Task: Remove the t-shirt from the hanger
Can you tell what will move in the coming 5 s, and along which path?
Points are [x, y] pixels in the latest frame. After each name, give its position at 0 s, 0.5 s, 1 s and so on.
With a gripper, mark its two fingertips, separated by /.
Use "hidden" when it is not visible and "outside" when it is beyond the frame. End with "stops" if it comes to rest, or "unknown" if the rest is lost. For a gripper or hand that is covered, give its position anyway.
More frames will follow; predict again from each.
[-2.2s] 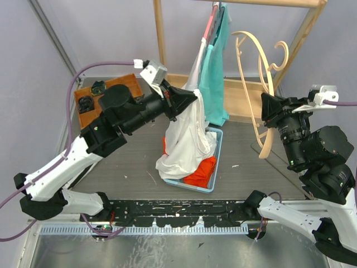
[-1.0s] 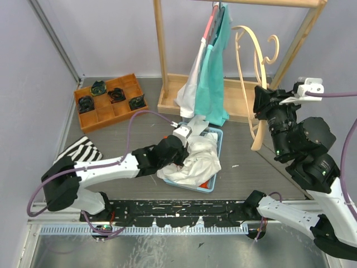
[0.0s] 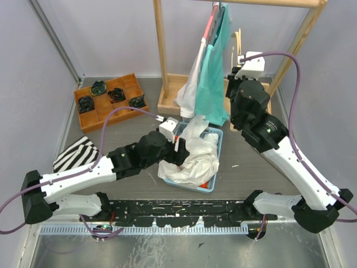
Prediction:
beige curved hanger: [236, 78] [259, 63] [262, 50] [273, 42] [275, 35] [272, 37] [268, 40] [268, 43] [271, 44] [280, 40] [285, 38]
robot's left gripper: [175, 145]/[189, 152] [166, 140]/[184, 148] [164, 139]/[182, 147] [162, 138]/[180, 147] [161, 138]/[180, 147] [161, 139]/[179, 147] [164, 137]/[182, 146] [193, 130]/[210, 142] [218, 131]/[235, 143] [233, 132]/[249, 144] [238, 134]/[253, 146]
robot's right gripper: [237, 74]/[241, 74] [257, 61]/[260, 62] [264, 52]/[268, 52] [276, 45]/[279, 45] [280, 37]/[282, 38] [278, 40]/[281, 40] [283, 47]/[295, 52] [290, 58]/[305, 65] [290, 63]/[305, 70] [288, 76]/[303, 83] [290, 83]/[307, 90]

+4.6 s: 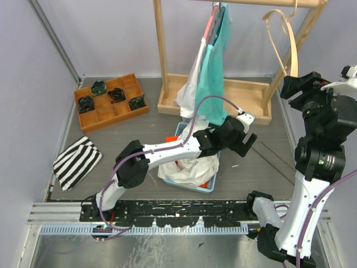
beige curved hanger: [284, 39] [285, 38] [283, 41] [286, 41] [284, 42] [281, 44] [275, 46] [273, 45] stops
thin grey hanger: [283, 167] [283, 167] [283, 167] [283, 167] [283, 167] [283, 167] [283, 167] [283, 167] [282, 167] [278, 164] [275, 161]
robot's left gripper: [234, 134]/[249, 146] [238, 134]/[253, 146] [245, 134]/[259, 146] [249, 140]/[261, 153] [250, 137]/[263, 150] [254, 132]/[266, 146] [253, 135]/[263, 150] [251, 137]/[262, 152] [250, 137]/[260, 152] [238, 132]/[250, 145] [227, 130]/[239, 142]
robot's right gripper: [288, 77]/[304, 84] [290, 84]/[308, 90] [288, 89]/[306, 94] [286, 91]/[303, 96] [282, 92]/[300, 97] [282, 92]/[300, 96] [283, 92]/[301, 96] [282, 92]/[300, 96] [284, 93]/[302, 97] stops

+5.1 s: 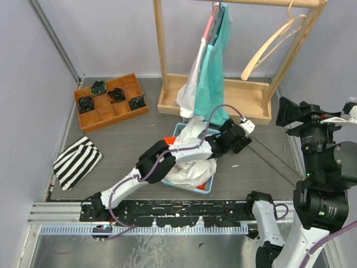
robot's left gripper: [226, 129]/[239, 142] [237, 121]/[251, 133] [230, 130]/[242, 143] [228, 122]/[242, 135] [217, 123]/[233, 137] [208, 122]/[225, 135] [201, 123]/[218, 136] [198, 123]/[215, 136] [196, 122]/[213, 135] stops
robot's right gripper: [284, 95]/[302, 100] [283, 96]/[301, 100] [277, 100]/[293, 105] [271, 112]/[286, 120] [262, 123]/[276, 130] [253, 132]/[265, 138] [247, 132]/[257, 136] [246, 134]/[254, 137] [245, 136]/[251, 139] [243, 137]/[249, 140] [245, 138]/[248, 139]

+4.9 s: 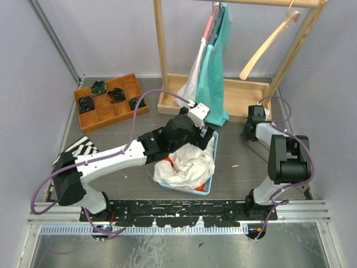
thin grey hanger: [275, 160] [276, 157] [271, 152] [263, 148] hidden [246, 143] [247, 144] [244, 145] [230, 150] [226, 152] [224, 151]
robot's left gripper: [194, 122]/[211, 135] [193, 121]/[210, 133] [190, 118]/[208, 130] [184, 117]/[203, 128] [178, 117]/[197, 128] [173, 118]/[192, 129] [172, 120]/[191, 130] [173, 121]/[192, 131] [169, 119]/[189, 130] [166, 120]/[186, 129] [166, 119]/[185, 130]
robot's right gripper: [245, 137]/[248, 139] [243, 138]/[245, 138] [237, 134]/[239, 135] [230, 132]/[231, 132] [219, 134]/[221, 135] [212, 137]/[214, 137] [212, 137]/[214, 138] [212, 135]/[214, 135] [198, 146]/[200, 146] [192, 157]/[200, 154] [200, 147]/[210, 145]

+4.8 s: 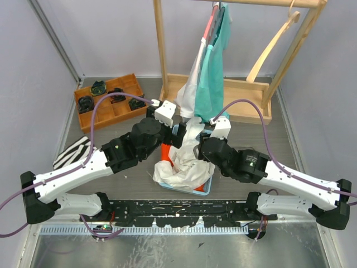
thin grey hanger: [225, 152] [222, 150] [219, 150] [218, 149] [220, 149] hidden [248, 155] [245, 153] [239, 150] [236, 152] [242, 133]
robot's left gripper: [166, 119]/[185, 130] [161, 118]/[182, 128] [153, 117]/[174, 127] [151, 118]/[172, 127] [152, 118]/[173, 127] [155, 120]/[176, 129] [159, 120]/[179, 129] [161, 120]/[181, 130] [164, 119]/[184, 129] stops
robot's right gripper: [199, 146]/[210, 145] [197, 149]/[204, 148] [192, 150]/[199, 149] [194, 151]/[198, 150] [198, 148]/[201, 147] [212, 144]/[214, 144] [228, 139]/[231, 139] [241, 138]/[244, 138] [248, 134]/[251, 134] [249, 133]/[251, 133] [254, 119]/[256, 119]

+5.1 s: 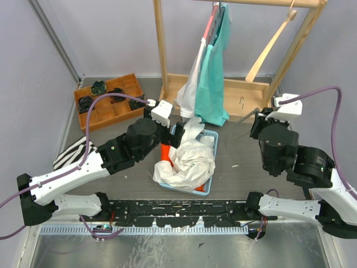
thin grey hanger: [244, 125] [240, 108] [233, 95] [236, 82] [237, 76] [239, 61] [241, 45] [247, 46] [251, 44] [258, 35] [262, 30]
robot's right gripper: [256, 112]/[258, 112] [254, 93]/[256, 94] [240, 82]/[242, 82] [247, 68]/[249, 69] [244, 55]/[246, 56] [246, 40]/[248, 40] [252, 27]/[254, 27] [268, 27]/[270, 27] [274, 25]/[277, 26] [283, 14]/[285, 14] [288, 7]/[290, 7]

